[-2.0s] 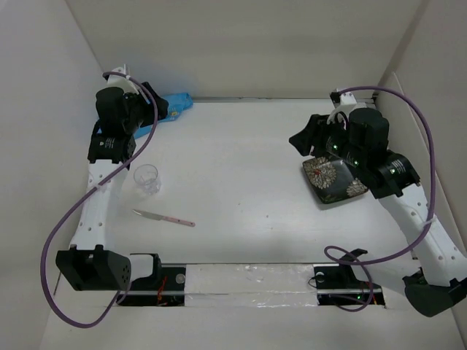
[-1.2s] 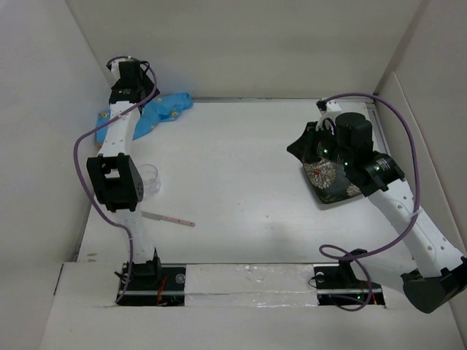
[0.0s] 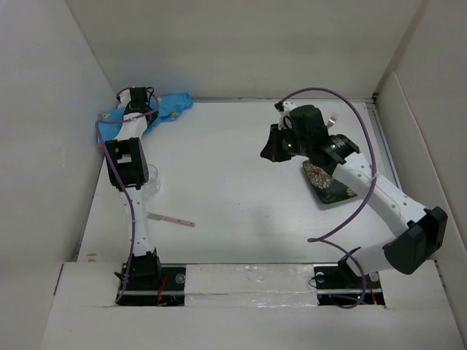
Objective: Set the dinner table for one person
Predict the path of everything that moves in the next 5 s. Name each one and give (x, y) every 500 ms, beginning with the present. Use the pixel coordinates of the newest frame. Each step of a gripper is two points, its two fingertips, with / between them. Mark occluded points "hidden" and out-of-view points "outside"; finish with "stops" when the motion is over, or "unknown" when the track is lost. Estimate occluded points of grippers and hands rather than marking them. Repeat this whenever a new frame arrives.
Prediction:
blue patterned placemat: (142, 118) (142, 118) (143, 118) (151, 118) (188, 120) (226, 129) (227, 148) (228, 146) (227, 144) (224, 142) (239, 127)
robot's left gripper: (150, 120)/(151, 118) (153, 104)/(161, 97) (156, 121)/(171, 112) (163, 116)/(164, 115) (193, 84)/(195, 83) (211, 72)/(213, 72) (238, 115)/(239, 114) (231, 110)/(232, 109) (225, 113)/(226, 113) (216, 111)/(217, 111) (190, 44)/(212, 37)
robot's right gripper: (260, 154)/(260, 154) (255, 157)/(255, 157) (251, 161)/(251, 161) (247, 163)/(247, 163) (251, 150)/(251, 150) (267, 131)/(285, 130) (257, 170)/(264, 170) (219, 195)/(233, 193) (209, 191)/(225, 190) (218, 183)/(218, 183) (288, 99)/(288, 99)

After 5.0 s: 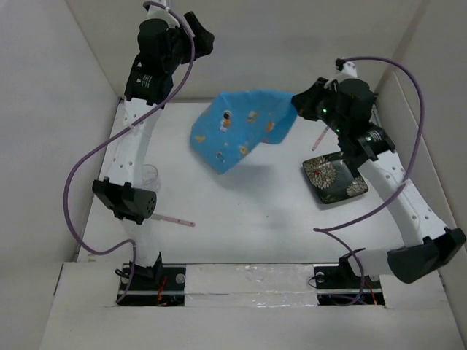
blue patterned placemat: (239, 126) (247, 160) (247, 159) (247, 159) (239, 132) (226, 106) (235, 136) (235, 136) (235, 137) (235, 141) (232, 153)
robot's left gripper: (190, 44)/(212, 37) (204, 159)/(212, 158) (200, 169)/(215, 166) (196, 173)/(208, 171) (196, 114)/(198, 113) (166, 87)/(170, 86) (177, 136)/(189, 135) (172, 164)/(190, 161) (174, 162)/(191, 158) (182, 160)/(183, 160) (176, 184)/(177, 184)
robot's right gripper: (288, 99)/(288, 99) (297, 142)/(297, 142) (291, 130)/(291, 130) (291, 125)/(291, 125) (287, 100)/(287, 100) (294, 98)/(294, 98) (292, 146)/(292, 146) (294, 144)/(294, 144) (289, 157)/(289, 157) (291, 162)/(291, 162) (296, 168)/(296, 168)

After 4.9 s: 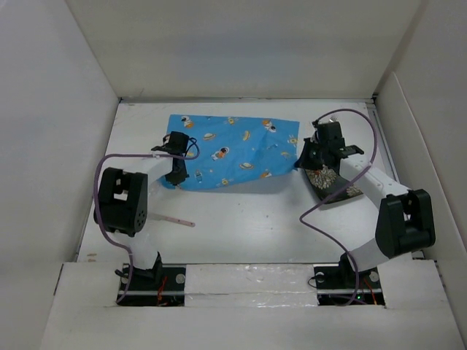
blue patterned placemat: (231, 151) (235, 161) (236, 164) (236, 164) (237, 164) (238, 165) (240, 166) stops
black floral square plate: (334, 177) (334, 177) (334, 177) (334, 177) (334, 177) (335, 177) (334, 176) (334, 176) (332, 172) (341, 146) (248, 149)
robot's left gripper: (176, 182)/(178, 181) (179, 190)/(180, 189) (185, 177)/(192, 176) (260, 182)/(266, 184) (279, 195)/(290, 200) (290, 201)/(294, 203) (294, 202)/(298, 204) (281, 161)/(286, 162) (225, 135)/(233, 136) (221, 123)/(222, 123) (208, 125)/(210, 125)
robot's right gripper: (296, 165)/(296, 165) (304, 190)/(304, 190) (309, 186)/(310, 187) (336, 171)/(343, 177) (346, 191)/(351, 201) (345, 193)/(347, 198) (352, 185)/(356, 193) (343, 192)/(346, 202) (341, 190)/(342, 192) (351, 167)/(351, 168) (269, 147)/(270, 148)

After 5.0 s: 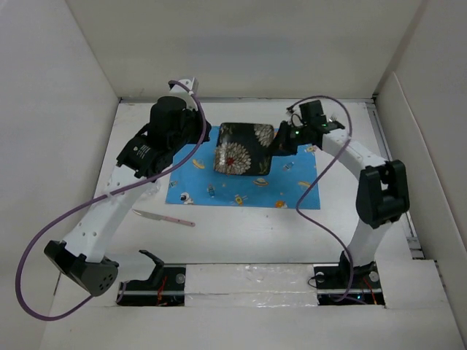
black floral square plate: (244, 149) (237, 157) (239, 163) stops
pink-handled fork: (325, 132) (325, 132) (325, 132) (325, 132) (325, 132) (325, 132) (326, 131) (328, 130) (249, 122) (201, 154) (200, 161)
robot's left gripper: (208, 125)/(210, 125) (205, 131)/(208, 131) (205, 133)/(209, 133) (199, 132)/(210, 131) (183, 149)/(193, 146) (182, 161)/(193, 157) (188, 160)/(198, 158) (189, 155)/(201, 153) (173, 147)/(186, 143) (158, 174)/(171, 170) (158, 193)/(171, 190)
robot's right gripper: (265, 152)/(266, 153) (257, 161)/(257, 161) (257, 164)/(259, 165) (269, 145)/(271, 146) (301, 119)/(307, 122) (322, 135)/(331, 139) (322, 137)/(330, 140) (327, 136)/(327, 136) (249, 127)/(249, 127) (202, 160)/(202, 160) (198, 169)/(198, 169)

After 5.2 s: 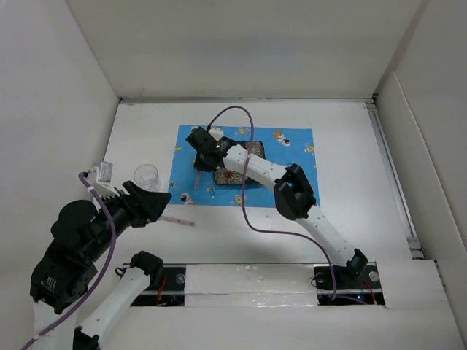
clear cup: (147, 179) (147, 179) (147, 179) (148, 179) (165, 157) (242, 121) (301, 126) (303, 131) stops
robot's left gripper: (158, 195)/(171, 193) (152, 191)/(165, 189) (135, 181)/(147, 179) (134, 186)/(147, 184) (131, 187)/(144, 186) (142, 187)/(154, 185) (158, 168)/(169, 164) (164, 162)/(175, 158) (164, 162)/(174, 157) (161, 155)/(163, 154) (133, 159)/(141, 155)
robot's right gripper: (201, 168)/(201, 168) (199, 167)/(203, 167) (149, 160)/(164, 162) (155, 174)/(164, 176) (161, 175)/(161, 175) (273, 101)/(273, 101) (314, 137)/(314, 137) (315, 130)/(315, 130) (310, 129)/(315, 131) (288, 113)/(288, 113) (187, 218)/(197, 209)

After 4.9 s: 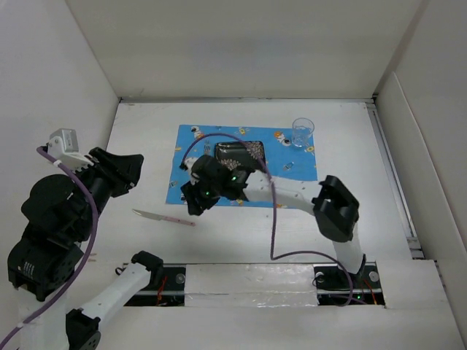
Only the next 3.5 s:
pink-handled knife: (164, 218) (164, 218) (165, 207) (186, 177) (260, 150) (279, 161) stops
robot's left gripper: (134, 157)/(143, 154) (131, 164)/(139, 161) (134, 165)/(142, 162) (147, 158)/(155, 155) (191, 173)/(200, 171) (189, 173)/(199, 172) (186, 172)/(202, 169) (176, 133)/(197, 128)
robot's right gripper: (190, 210)/(199, 203) (176, 223)/(185, 212) (179, 224)/(179, 224) (191, 173)/(191, 172) (275, 169)/(276, 169) (281, 174)/(282, 174) (275, 173)/(287, 174) (293, 117)/(293, 117)

